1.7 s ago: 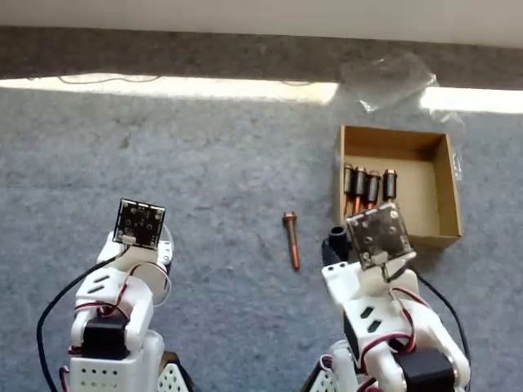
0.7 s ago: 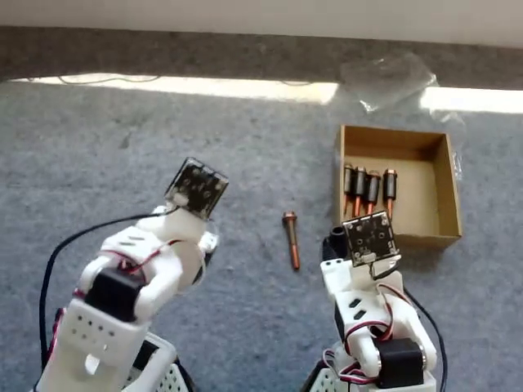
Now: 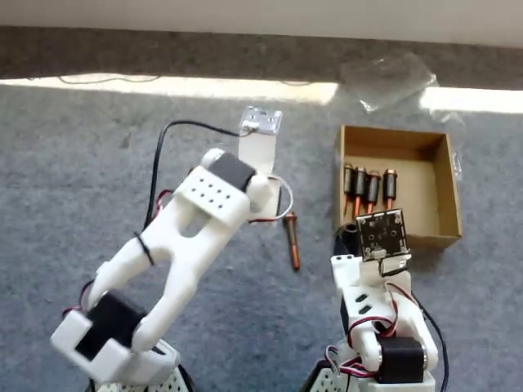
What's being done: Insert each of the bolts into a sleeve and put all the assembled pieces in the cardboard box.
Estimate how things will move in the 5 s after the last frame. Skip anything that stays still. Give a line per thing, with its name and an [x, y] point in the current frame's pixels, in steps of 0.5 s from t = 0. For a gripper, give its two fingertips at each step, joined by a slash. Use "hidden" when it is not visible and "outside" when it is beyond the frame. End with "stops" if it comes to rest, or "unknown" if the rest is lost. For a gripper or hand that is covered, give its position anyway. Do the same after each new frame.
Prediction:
copper bolt: [293, 240] [293, 240] [293, 240] [294, 240] [296, 240] [296, 240] [296, 240] [296, 240] [293, 240] [287, 239] [281, 239]
left gripper: [249, 201]/[275, 203] [260, 211]/[287, 212] [271, 221]/[298, 220] [279, 224]/[304, 223] [285, 222]/[307, 222] [286, 223]/[304, 223] [287, 225]/[301, 224] [289, 224]/[302, 224] [290, 223]/[302, 225] [284, 220]/[300, 226] [274, 217]/[297, 227]

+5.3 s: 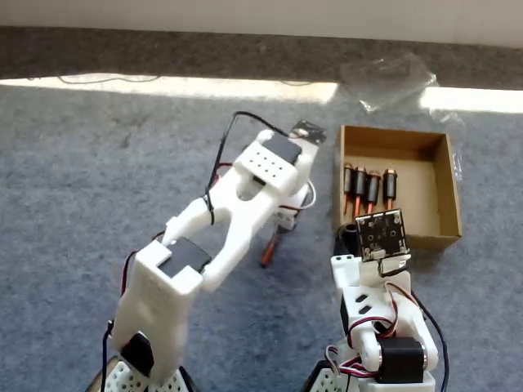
copper bolt: [277, 239] [277, 239] [277, 238] hidden hidden hidden hidden [186, 143] [234, 145] [251, 151] [257, 158]
black sleeve: [350, 238] [350, 238] [350, 238] [350, 238] [337, 238] [300, 238] [272, 221] [263, 206] stops
left gripper: [269, 216]/[296, 228] [275, 221]/[296, 231] [277, 222]/[291, 230] [270, 208]/[281, 215] [244, 185]/[256, 193] [204, 163]/[216, 170] [183, 156]/[197, 162] [180, 134]/[197, 140] [230, 127]/[249, 136] [246, 135]/[264, 143] [250, 142]/[269, 149]
right gripper: [339, 235]/[360, 234] [339, 235]/[360, 234] [339, 235]/[360, 234] [339, 235]/[360, 234] [327, 236]/[347, 233] [290, 238]/[309, 231] [261, 221]/[281, 212] [251, 204]/[272, 196] [252, 207]/[273, 199] stops

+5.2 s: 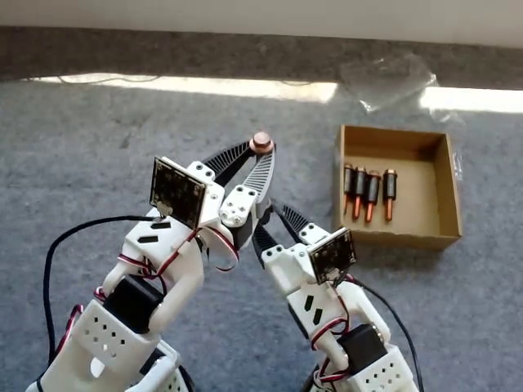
copper bolt: [259, 159] [260, 167] [260, 174] [262, 183] [263, 196] [264, 202] [264, 202] [262, 213] stops
left gripper: [253, 144]/[271, 150] [253, 152]/[271, 158] [252, 158]/[271, 165] [254, 168]/[272, 174] [256, 183]/[274, 190] [257, 189]/[274, 195] [257, 189]/[274, 195] [250, 178]/[295, 198] [172, 138]/[196, 144] [126, 149]/[131, 150] [130, 184]/[135, 185]

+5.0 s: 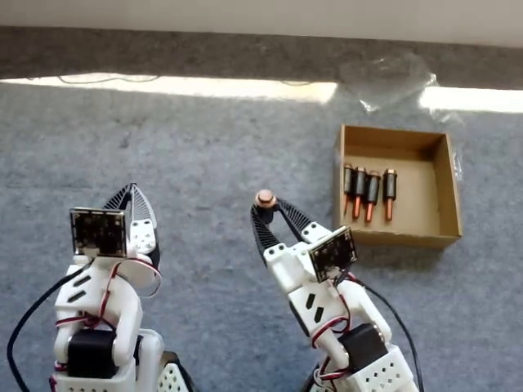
copper bolt: [265, 212] [269, 210] [300, 210] [331, 210] [373, 176] hidden [402, 181] [404, 186] [401, 190] stops
black sleeve: [265, 211] [269, 209] [300, 209] [332, 208] [373, 171] hidden [404, 174] [404, 179] [401, 183] stops
left gripper: [130, 184]/[135, 185] [145, 220]/[150, 221] [146, 240]/[151, 241] [147, 260]/[152, 261] [147, 260]/[152, 261] [147, 260]/[152, 261] [147, 260]/[152, 261] [147, 260]/[152, 261] [147, 260]/[152, 261] [145, 260]/[150, 261] [136, 260]/[141, 260]
right gripper: [254, 208]/[276, 200] [258, 206]/[280, 198] [290, 205]/[311, 200] [321, 205]/[342, 203] [362, 171]/[383, 171] [394, 171]/[413, 171] [395, 173]/[413, 176] [395, 177]/[415, 180] [389, 170]/[413, 173] [399, 149]/[424, 152] [414, 131]/[435, 133]

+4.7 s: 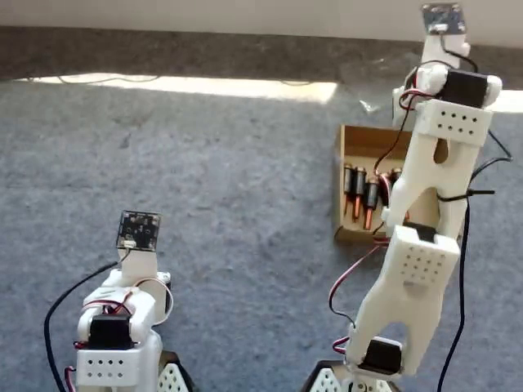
right gripper: [407, 137]/[431, 140] [403, 132]/[422, 133] [373, 163]/[385, 163] [361, 222]/[369, 221] [350, 244]/[356, 243] [352, 240]/[358, 240] [355, 236]/[361, 236] [357, 234]/[363, 234] [351, 265]/[356, 265] [351, 272]/[356, 272] [351, 272]/[356, 272]

